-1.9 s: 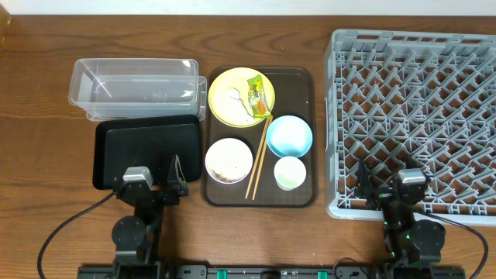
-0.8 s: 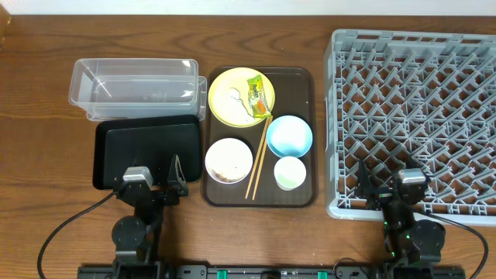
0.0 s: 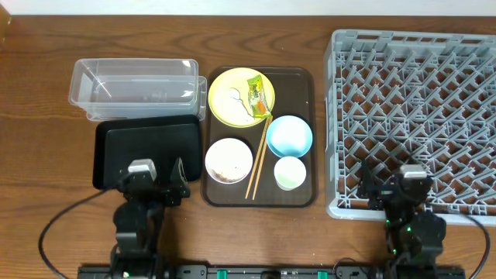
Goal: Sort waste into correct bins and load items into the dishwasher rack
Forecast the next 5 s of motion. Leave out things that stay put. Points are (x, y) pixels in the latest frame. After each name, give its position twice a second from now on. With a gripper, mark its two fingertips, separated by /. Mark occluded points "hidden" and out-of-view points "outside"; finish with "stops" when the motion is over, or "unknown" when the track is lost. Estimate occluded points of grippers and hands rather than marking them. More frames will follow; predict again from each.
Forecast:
crumpled white napkin: (238, 104) (238, 104) (238, 104) (238, 104) (238, 104) hidden hidden hidden hidden hidden (171, 100)
robot's left gripper: (142, 163)/(179, 159) (140, 160)/(178, 153) (152, 134)/(188, 127) (187, 81)/(219, 78) (218, 97)/(246, 94) (226, 109)/(248, 106) (236, 108)/(237, 108) (210, 71)/(211, 71) (166, 81)/(183, 70) (217, 75)/(239, 73) (242, 93)/(264, 92)
robot's right gripper: (365, 160)/(408, 159) (370, 148)/(414, 149) (370, 136)/(413, 138) stops

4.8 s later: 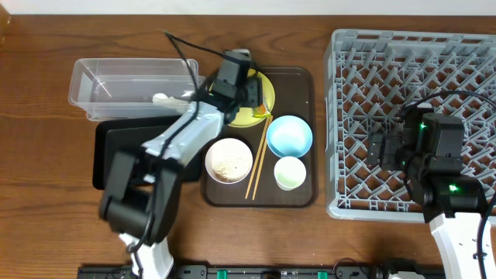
green snack wrapper: (258, 96) (258, 96) hidden hidden hidden (201, 71) (173, 90) stops
robot's left gripper: (238, 86)/(260, 87) (243, 96)/(265, 94) (245, 101)/(266, 99) (255, 105)/(259, 105) (243, 90)/(244, 90) (172, 83)/(173, 82) (149, 92)/(161, 77) (186, 111)/(215, 102) (229, 142)/(252, 141) (243, 157)/(257, 157) (247, 158)/(256, 159)

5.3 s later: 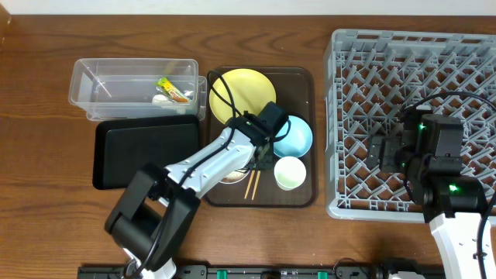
pinkish white bowl: (229, 160) (229, 160) (207, 146) (175, 137) (171, 136) (167, 135) (164, 134) (160, 128) (161, 126) (182, 135) (214, 148)
leftover rice: (229, 165) (229, 165) (206, 151) (171, 144) (168, 150) (165, 155) (163, 160) stops
robot's left gripper: (249, 161)/(257, 161) (252, 161)/(253, 161) (223, 138)/(224, 138) (185, 127)/(186, 127) (169, 123)/(169, 123) (158, 117)/(158, 117) (155, 117)/(155, 116) (152, 113)/(152, 112) (150, 110)/(150, 110) (206, 121)/(207, 120) (259, 157)/(259, 158)

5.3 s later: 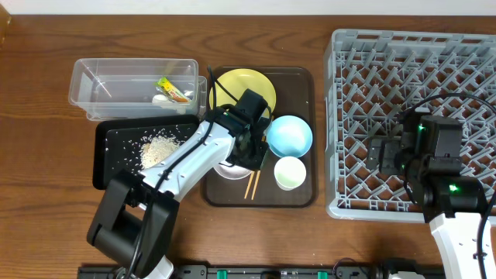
pale green cup: (290, 173) (290, 173) (288, 173) (281, 173) (284, 142) (295, 90) (308, 103) (309, 105) (311, 105) (323, 106) (379, 114)
robot's left gripper: (253, 161)/(259, 163) (252, 145)/(268, 151) (271, 158)/(287, 166) (275, 172)/(276, 172) (256, 111)/(257, 111) (282, 97)/(282, 97) (294, 109)/(294, 109) (295, 111)/(295, 111) (293, 113)/(297, 108) (249, 126)/(263, 120) (201, 109)/(220, 105)
robot's right gripper: (369, 143)/(412, 145) (369, 143)/(412, 145) (369, 143)/(412, 145) (369, 143)/(412, 145) (353, 123)/(393, 120) (314, 134)/(332, 113) (307, 132)/(315, 99) (307, 126)/(311, 97) (307, 126)/(310, 104) (314, 119)/(326, 108) (377, 121)/(401, 121)

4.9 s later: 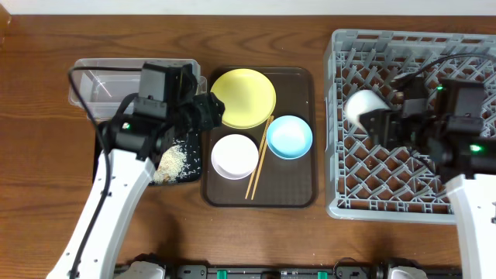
pale green cup: (367, 109) (413, 135) (407, 141) (401, 148) (398, 147) (397, 146) hidden hidden hidden (397, 146) (397, 146)
light blue bowl: (289, 137) (289, 137) (289, 137) (289, 137) (289, 137) (289, 137) (288, 136) (289, 134) (331, 80) (381, 19) (383, 32)
robot's left gripper: (204, 110)/(222, 106) (199, 112)/(217, 109) (199, 113)/(217, 109) (194, 118)/(217, 113) (158, 147)/(184, 138) (136, 154)/(161, 137) stops
robot's right gripper: (364, 118)/(386, 116) (405, 135)/(431, 141) (398, 140)/(422, 146) (382, 134)/(421, 144) (349, 94)/(382, 89) (293, 114)/(313, 100) (295, 128)/(307, 120) (305, 126)/(305, 126) (351, 53)/(351, 53) (412, 16)/(412, 16) (394, 39)/(394, 39)

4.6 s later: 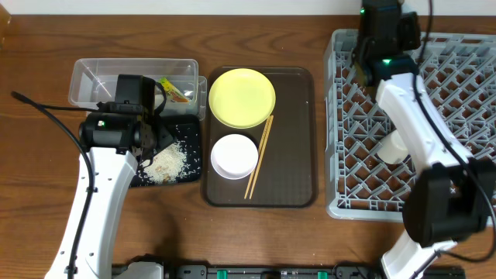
pinkish white bowl: (234, 157) (234, 157) (234, 157) (234, 157) (234, 157) (236, 156) (241, 154) (310, 76) hidden (440, 42) (427, 48)
light blue bowl: (391, 17) (381, 36) (372, 51) hidden hidden (351, 74) stops
robot's left gripper: (137, 154)/(161, 137) (137, 154)/(161, 137) (137, 153)/(161, 136) (136, 154)/(161, 137) (113, 167)/(137, 147) stops
robot's right gripper: (410, 21)/(410, 21) (391, 40)/(391, 40) (379, 69)/(379, 69) (348, 78)/(373, 76) (267, 121)/(287, 112) (254, 153)/(264, 150) (260, 148)/(260, 148) (332, 64)/(332, 64) (435, 15)/(435, 15) (458, 32)/(458, 32) (438, 45)/(438, 45)

